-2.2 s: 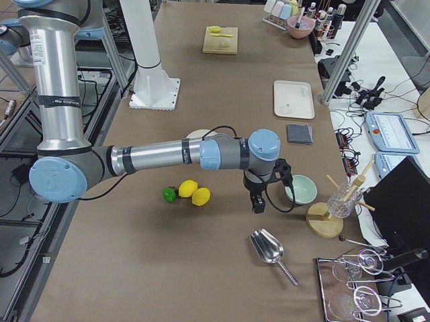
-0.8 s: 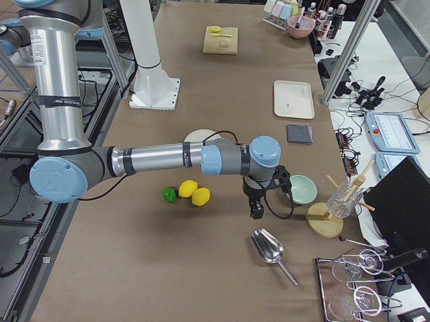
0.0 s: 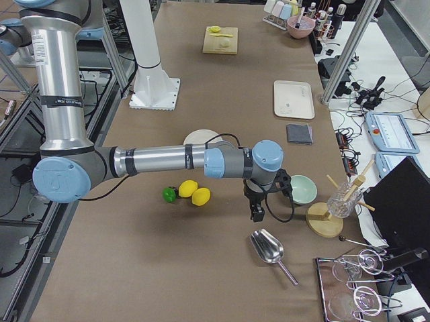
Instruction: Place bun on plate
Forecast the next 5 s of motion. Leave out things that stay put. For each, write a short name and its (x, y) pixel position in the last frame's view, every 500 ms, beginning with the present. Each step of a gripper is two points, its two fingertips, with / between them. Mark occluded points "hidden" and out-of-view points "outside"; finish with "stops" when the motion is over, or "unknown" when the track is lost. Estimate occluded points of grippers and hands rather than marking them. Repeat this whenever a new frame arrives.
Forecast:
round cream plate: (204, 146) (204, 146) (204, 146) (204, 146) (204, 146) (204, 146) (204, 146) (204, 146) (204, 145) (214, 127) (224, 109)
right gripper: (257, 221)/(257, 217) (259, 216)/(259, 211) (260, 210)/(260, 206) (259, 200)/(259, 196) (249, 182)/(249, 178) (239, 163)/(240, 159) (230, 160)/(230, 157) (220, 162)/(221, 158) (211, 162)/(213, 158) (221, 143)/(222, 139) (230, 123)/(231, 120)
left gripper: outside outside outside outside outside (236, 20)/(234, 18) (237, 21)/(234, 19) (237, 23)/(234, 21) (238, 25)/(234, 23) (234, 31)/(230, 28) (229, 37)/(227, 33)

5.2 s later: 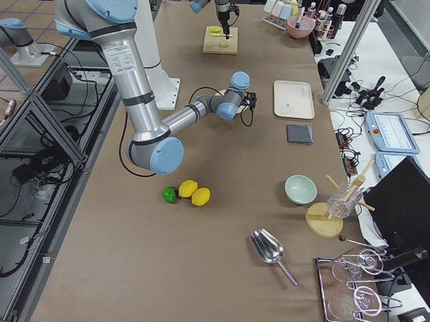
small pale bun: (224, 43) (224, 43) (224, 43) (224, 43) (226, 44) (231, 46) (232, 61) (232, 79) (231, 93) (228, 96) (228, 96)
right gripper: (234, 115)/(234, 112) (233, 112)/(233, 109) (232, 109)/(232, 107) (232, 110)/(233, 106) (235, 111)/(237, 108) (244, 115)/(244, 111) (249, 130)/(249, 126) (253, 148)/(253, 144) (256, 161)/(256, 156) (256, 162)/(256, 158) (261, 166)/(261, 162)
left gripper: (228, 39)/(226, 36) (227, 41)/(225, 38) (226, 44)/(225, 40) (226, 43)/(225, 41) (228, 44)/(227, 42) (232, 47)/(232, 44) (233, 62)/(232, 59) (233, 80)/(232, 77) (232, 93)/(231, 90) (231, 93)/(230, 90) (238, 80)/(237, 77)

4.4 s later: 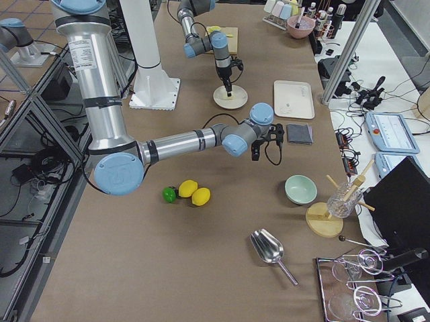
right gripper: (255, 161)/(255, 157) (260, 165)/(260, 161) (264, 170)/(264, 166) (270, 186)/(270, 181) (277, 227)/(276, 223) (271, 235)/(270, 230) (264, 243)/(264, 238) (263, 240)/(263, 235) (265, 233)/(265, 228) (265, 228)/(265, 224) (265, 225)/(265, 220)
left gripper: (230, 96)/(228, 93) (236, 83)/(235, 80) (243, 70)/(242, 66) (250, 51)/(250, 48) (258, 22)/(258, 19) (255, 16)/(255, 13) (252, 10)/(252, 8) stops

